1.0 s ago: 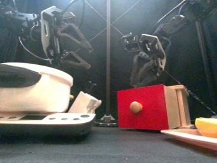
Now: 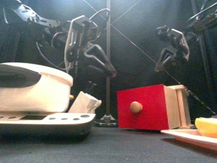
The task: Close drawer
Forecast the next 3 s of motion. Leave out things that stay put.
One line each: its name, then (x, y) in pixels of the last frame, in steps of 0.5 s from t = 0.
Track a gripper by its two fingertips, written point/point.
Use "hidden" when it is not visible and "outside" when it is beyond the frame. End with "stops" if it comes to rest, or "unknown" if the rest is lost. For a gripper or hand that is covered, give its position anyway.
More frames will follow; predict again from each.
red wooden drawer with knob: (149, 107) (149, 107) (149, 107) (149, 107) (152, 107) (156, 108) (158, 108)
robot's left gripper: (109, 70)/(113, 58) (117, 82)/(120, 77) (122, 93)/(125, 88) (125, 95)/(129, 91) (132, 96)/(136, 91) (137, 94)/(141, 90) (144, 93)/(147, 89)
robot's right gripper: (153, 63)/(154, 66) (167, 84)/(168, 85) (172, 92)/(173, 93) (172, 96)/(174, 96) stops

